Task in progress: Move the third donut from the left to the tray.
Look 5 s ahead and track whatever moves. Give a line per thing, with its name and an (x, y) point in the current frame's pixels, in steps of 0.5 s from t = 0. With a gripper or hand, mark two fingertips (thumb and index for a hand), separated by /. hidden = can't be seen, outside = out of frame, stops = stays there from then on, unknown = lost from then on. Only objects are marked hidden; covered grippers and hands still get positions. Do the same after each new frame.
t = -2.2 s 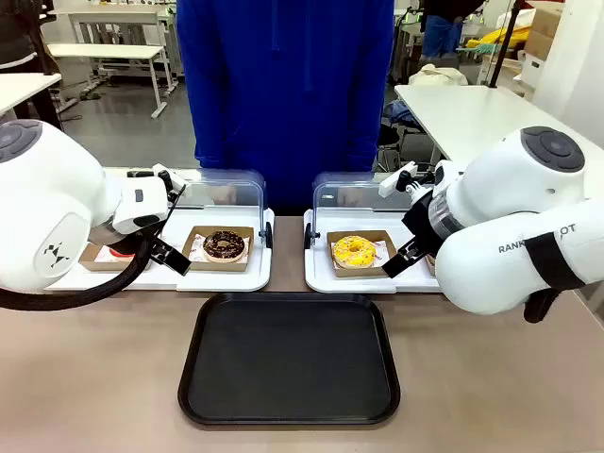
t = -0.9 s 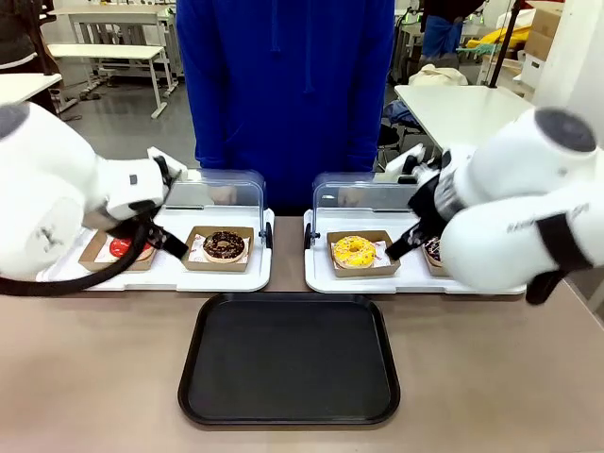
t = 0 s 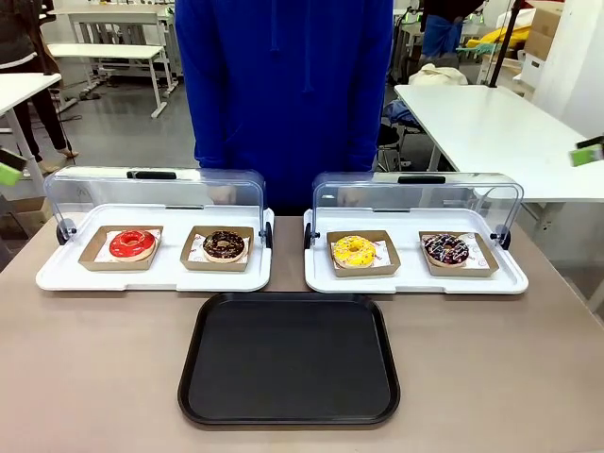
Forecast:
robot's left gripper: (28, 187)/(34, 172) outside outside outside stops
robot's right gripper: (578, 149)/(570, 157) outside outside outside stops

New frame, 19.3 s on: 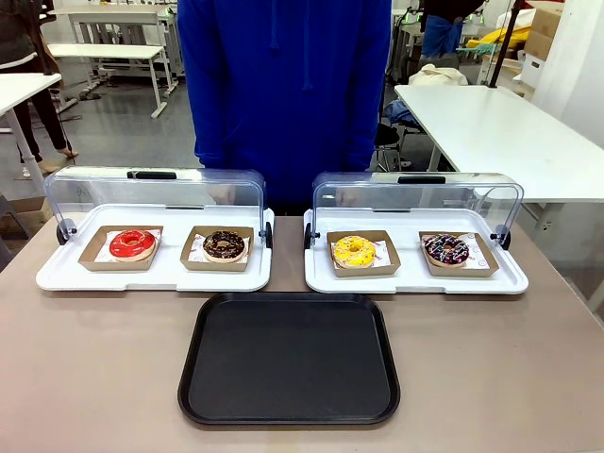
hand on the left: (233, 204)/(226, 213) (233, 204)/(226, 213) (234, 204)/(226, 213) (234, 204)/(226, 213) (235, 204)/(227, 213) (235, 204)/(227, 213) (232, 204)/(224, 213) (227, 204)/(219, 213) (204, 205)/(196, 214) (206, 206)/(198, 215) (227, 204)/(220, 213)
hand on the right: (339, 206)/(346, 215) (339, 206)/(347, 215) (339, 206)/(347, 215) (340, 206)/(347, 215) (341, 206)/(348, 215) (345, 131)/(343, 155) (352, 143)/(354, 171) (350, 154)/(357, 180) (347, 157)/(357, 180) (346, 158)/(356, 180) (351, 157)/(358, 180)
robot's right gripper: outside outside outside outside outside outside outside outside outside outside (594, 151)/outside

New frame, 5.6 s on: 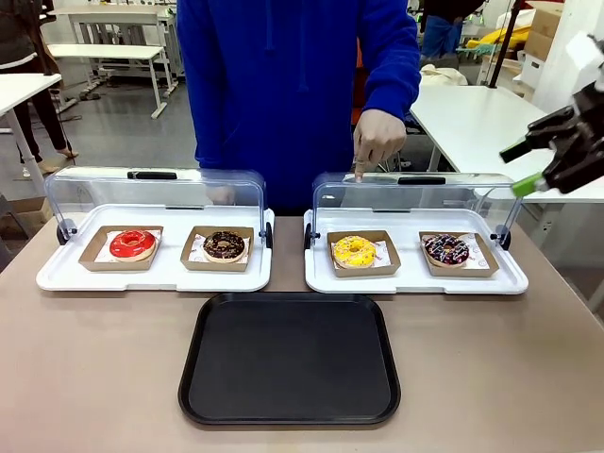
robot's right gripper: (502, 160)/(513, 190) (461, 202)/(463, 245) (418, 222)/(420, 265) (412, 225)/(414, 268) (413, 226)/(415, 268) (402, 230)/(405, 269) (391, 235)/(396, 272) (388, 239)/(393, 275) (386, 243)/(391, 278) (383, 250)/(386, 273) (385, 260)/(387, 275)

